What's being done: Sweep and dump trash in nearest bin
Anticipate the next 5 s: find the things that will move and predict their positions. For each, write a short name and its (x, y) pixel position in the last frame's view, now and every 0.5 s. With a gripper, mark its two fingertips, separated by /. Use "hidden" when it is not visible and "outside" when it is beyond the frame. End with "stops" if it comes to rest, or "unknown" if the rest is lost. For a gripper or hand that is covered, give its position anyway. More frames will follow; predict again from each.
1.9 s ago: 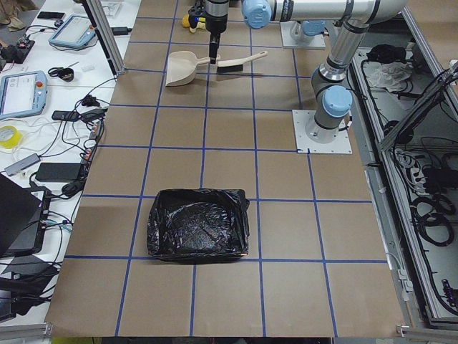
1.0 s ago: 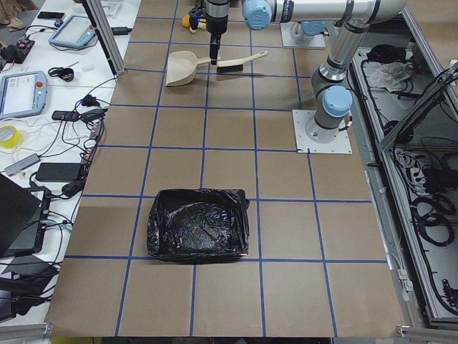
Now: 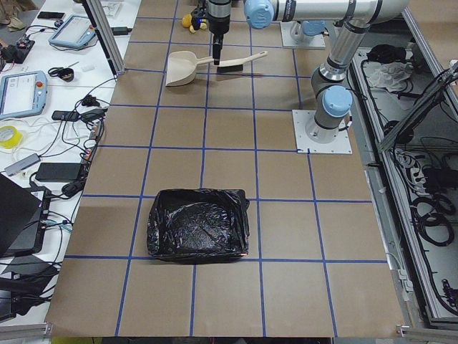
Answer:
robot's left gripper: (217, 65)/(219, 51) (216, 67)/(218, 53) (225, 70)/(227, 56) (239, 67)/(241, 54) (250, 70)/(250, 57) (255, 70)/(254, 58) (258, 67)/(257, 55) (258, 66)/(257, 54) stops
robot's right gripper: outside (216, 4)/outside (200, 33)/(200, 25) (195, 54)/(194, 44) (203, 65)/(201, 55) (208, 66)/(206, 56) (211, 68)/(209, 58) (214, 67)/(212, 58) (215, 68)/(213, 59) stops

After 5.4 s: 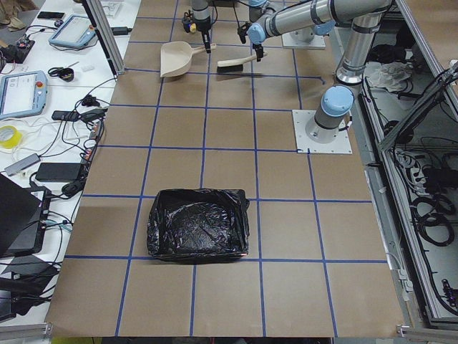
beige dustpan: (179, 57) (172, 31) (173, 12) (179, 5) (185, 4) (191, 3) (194, 3) (195, 5) (195, 7) stops
beige hand brush with black bristles: (235, 64) (235, 64) (235, 64) (230, 60) (220, 54) (210, 47) (203, 41) (200, 34) (198, 27) (196, 28) (194, 29)
robot's left gripper: (258, 63)/(254, 51) (260, 65)/(255, 54) (263, 65)/(259, 55) (261, 62)/(259, 56) (258, 59)/(256, 56) (239, 49)/(238, 46) (227, 39)/(225, 36) (226, 34)/(225, 30) (222, 32)/(223, 29) (217, 32)/(218, 29) (216, 32)/(215, 28)
robot's right gripper: (208, 51)/(208, 47) (202, 16)/(200, 13) outside outside outside outside outside outside outside outside outside

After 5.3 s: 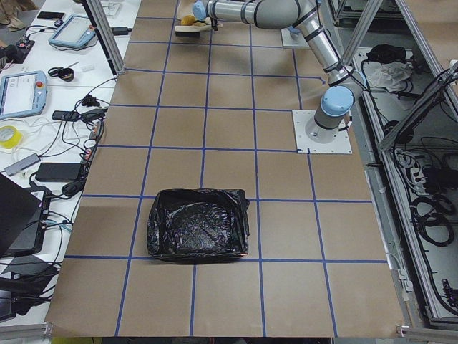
beige hand brush with black bristles: (192, 30) (195, 22) (197, 15) (198, 12) (199, 16) (202, 23) (206, 31) (206, 25) (206, 19) (204, 15) (193, 22)
round orange-yellow food piece: (188, 21) (187, 18) (186, 14) (185, 13) (185, 13) (185, 13) (185, 14) (185, 13) (185, 13) (184, 12) (183, 9)
yellow sponge piece: (200, 19) (201, 19) (202, 18) (202, 17) (202, 14) (203, 13) (202, 13) (202, 12) (202, 11) stops
small curved bread piece: (199, 25) (201, 24) (204, 23) (205, 22) (205, 23) (205, 22) (204, 21) (203, 21) (203, 20) (202, 20) (202, 15)
robot's left gripper: (217, 31)/(217, 27) (220, 24)/(219, 21) (223, 15)/(223, 11) (228, 5)/(228, 1) (226, 9)/(226, 5) (227, 25)/(226, 21) (232, 27)/(230, 24) (234, 23)/(233, 20) (231, 12)/(229, 8) (231, 10)/(230, 6) (224, 15)/(223, 12)

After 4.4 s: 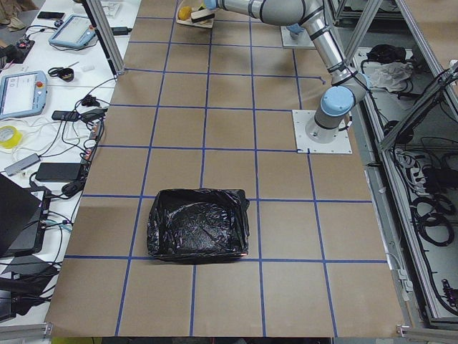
beige hand brush with black bristles: (205, 14) (195, 21) (186, 28) (204, 48) (218, 61) (226, 63) (231, 65) (232, 67) stops
robot's left gripper: (231, 9)/(229, 5) (226, 15)/(225, 11) (212, 30)/(211, 26) (229, 51)/(229, 48) (250, 63)/(249, 60) (256, 63)/(256, 60) (258, 67)/(258, 64) (258, 69)/(259, 65) (257, 69)/(258, 63) (241, 59)/(242, 47) (215, 62)/(218, 50)

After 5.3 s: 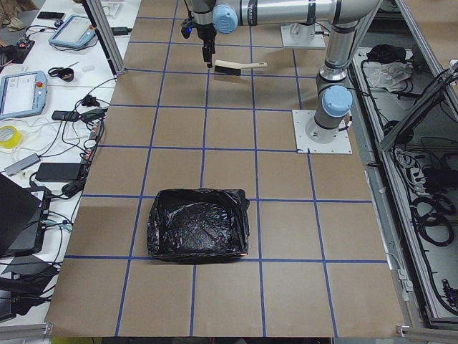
beige dustpan: hidden hidden hidden hidden hidden hidden hidden hidden (155, 9) (164, 30) (173, 51)
robot's right gripper: outside outside outside outside outside outside outside outside (185, 5)/(183, 2) (192, 35)/(192, 32) (203, 54)/(202, 50)

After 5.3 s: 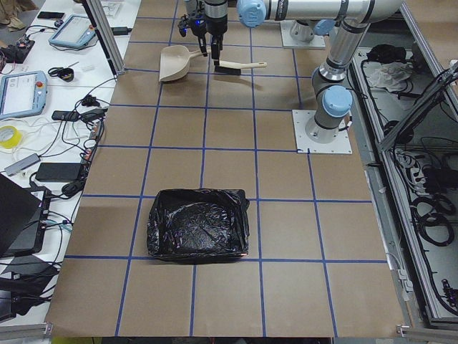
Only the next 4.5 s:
robot's right gripper: (208, 59)/(208, 55) (212, 60)/(212, 56) (213, 60)/(213, 56) (213, 60)/(213, 56) (213, 60)/(213, 57) (213, 61)/(213, 55) (212, 61)/(212, 53) (207, 46)/(206, 37) (204, 9)/(202, 0) outside

